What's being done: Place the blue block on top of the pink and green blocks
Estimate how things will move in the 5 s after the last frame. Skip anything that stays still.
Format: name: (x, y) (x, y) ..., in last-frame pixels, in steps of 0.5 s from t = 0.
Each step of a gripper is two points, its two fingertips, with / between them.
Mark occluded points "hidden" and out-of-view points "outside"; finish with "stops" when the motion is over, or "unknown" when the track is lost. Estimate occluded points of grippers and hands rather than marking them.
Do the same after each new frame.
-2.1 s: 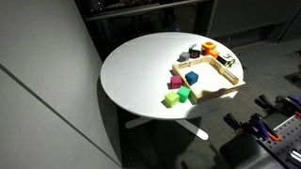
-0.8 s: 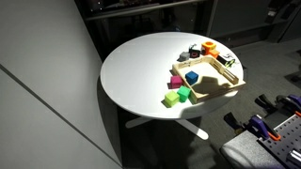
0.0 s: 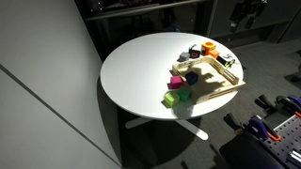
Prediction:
robot gripper: (232, 32)/(248, 28) (216, 37)/(231, 33) (211, 38)/(227, 35) (210, 41)/(225, 36) (205, 49)/(219, 43) (200, 59)/(212, 52) (193, 65)/(204, 58) (189, 69)/(200, 62) (186, 72)/(197, 66) (184, 75)/(195, 69) (186, 77)/(196, 70)

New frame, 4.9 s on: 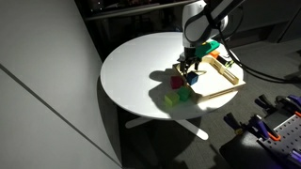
blue block: (191, 78) (191, 78) (191, 78) (191, 78) (190, 74) (187, 68) (184, 71) (182, 75) (181, 78) (181, 80) (182, 82)
robot gripper: (185, 77)/(196, 70) (186, 78)/(197, 72) (186, 78)/(198, 72) (188, 78)/(195, 74) (187, 73)/(194, 70) (183, 67)/(190, 63) (181, 70)/(188, 66) (179, 74)/(186, 70) (178, 77)/(184, 73) (177, 79)/(185, 72) (176, 76)/(185, 69)

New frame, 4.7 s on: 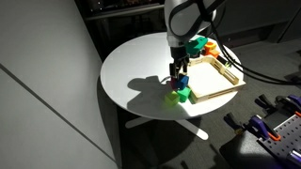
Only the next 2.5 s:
robot gripper: (176, 79)/(185, 72) (175, 74)/(185, 66) (184, 68)/(195, 60) (195, 62)/(208, 55) (202, 56)/(216, 49) (204, 54)/(219, 46)

